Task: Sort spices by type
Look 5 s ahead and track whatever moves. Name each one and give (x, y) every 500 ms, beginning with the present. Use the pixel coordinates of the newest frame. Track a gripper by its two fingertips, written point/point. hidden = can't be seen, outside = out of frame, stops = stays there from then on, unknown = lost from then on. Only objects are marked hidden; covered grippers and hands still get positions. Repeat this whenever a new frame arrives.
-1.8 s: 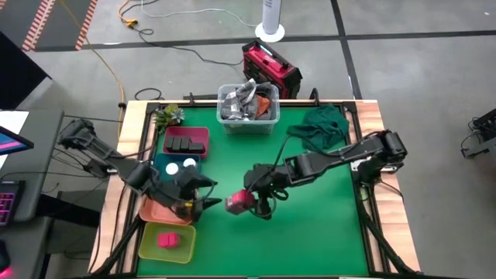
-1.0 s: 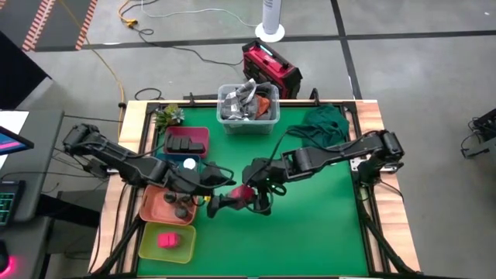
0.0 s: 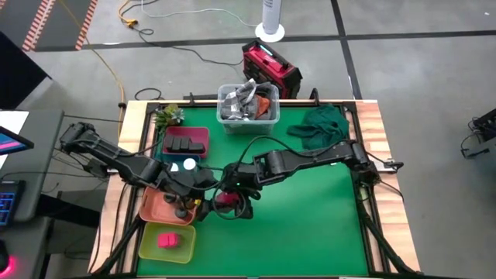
pink-lidded spice container: (227, 199) (225, 198) (224, 197) (214, 201) (189, 218) (180, 237) (175, 255) (175, 251) (176, 245) stops
pink-lidded spice container: (168, 240) (168, 240) (168, 240) (168, 240) (168, 240) (168, 240) (169, 240) (169, 237) (165, 232) stops
robot's left gripper: (226, 188)/(228, 205) (223, 189)/(224, 206) (223, 193)/(224, 202) (214, 198)/(215, 207) (188, 214)/(186, 224) (176, 232)/(173, 244) (177, 248)/(175, 261) (175, 249)/(173, 261) (175, 239)/(174, 251) stops
robot's right gripper: (229, 206)/(229, 192) (227, 206)/(227, 192) (226, 206)/(227, 191) (234, 205)/(235, 189) (247, 205)/(249, 188) (228, 211)/(234, 195) (225, 213)/(234, 199) (224, 217)/(234, 203) stops

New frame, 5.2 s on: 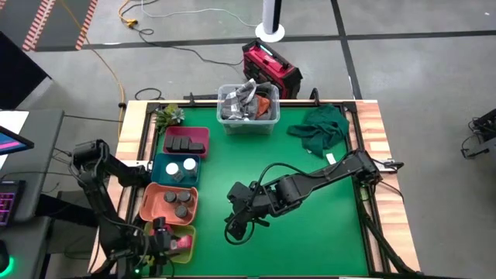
robot's left gripper: (179, 241)/(178, 255) (182, 238)/(183, 251) (186, 237)/(186, 250) (188, 234)/(187, 247) (185, 234)/(186, 249) (186, 234)/(186, 254) (187, 234)/(186, 254) (189, 231)/(190, 250) (186, 233)/(187, 248) (185, 234)/(186, 245) (184, 232)/(185, 244)

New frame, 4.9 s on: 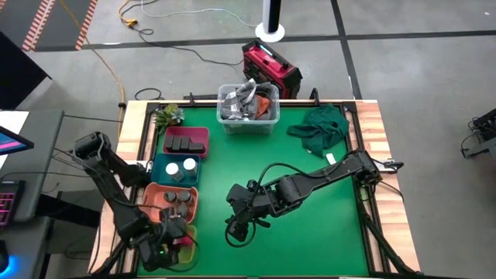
robot's left gripper: (184, 232)/(186, 244) (185, 230)/(186, 243) (187, 233)/(188, 246) (185, 234)/(185, 248) (187, 238)/(187, 253) (184, 234)/(183, 250) (190, 205)/(188, 217) (199, 187)/(199, 194) (207, 161)/(208, 167) (205, 157)/(207, 163) (199, 161)/(199, 166)
robot's right gripper: (226, 222)/(233, 205) (226, 222)/(233, 206) (226, 223)/(234, 206) (226, 223)/(234, 206) (226, 223)/(234, 206) (225, 218)/(233, 201) (222, 214)/(228, 198) (237, 214)/(243, 198) (250, 182)/(254, 171) (270, 156)/(273, 146) (287, 152)/(289, 144)

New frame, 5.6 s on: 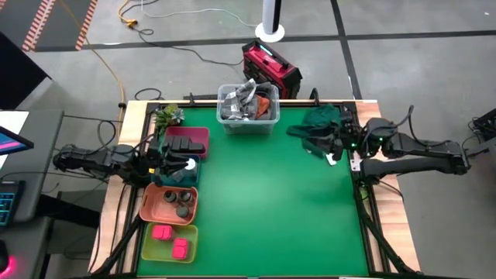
robot's left gripper: (190, 161)/(189, 164) (185, 162)/(185, 163) (185, 155)/(185, 155) (184, 152)/(184, 152) (184, 151)/(184, 151) (185, 153)/(185, 153) (183, 160)/(183, 160) stops
robot's right gripper: (306, 138)/(306, 131) (313, 137)/(312, 132) (320, 142)/(317, 137) (314, 150)/(313, 147) (311, 152)/(311, 151) (308, 156)/(308, 155) stops

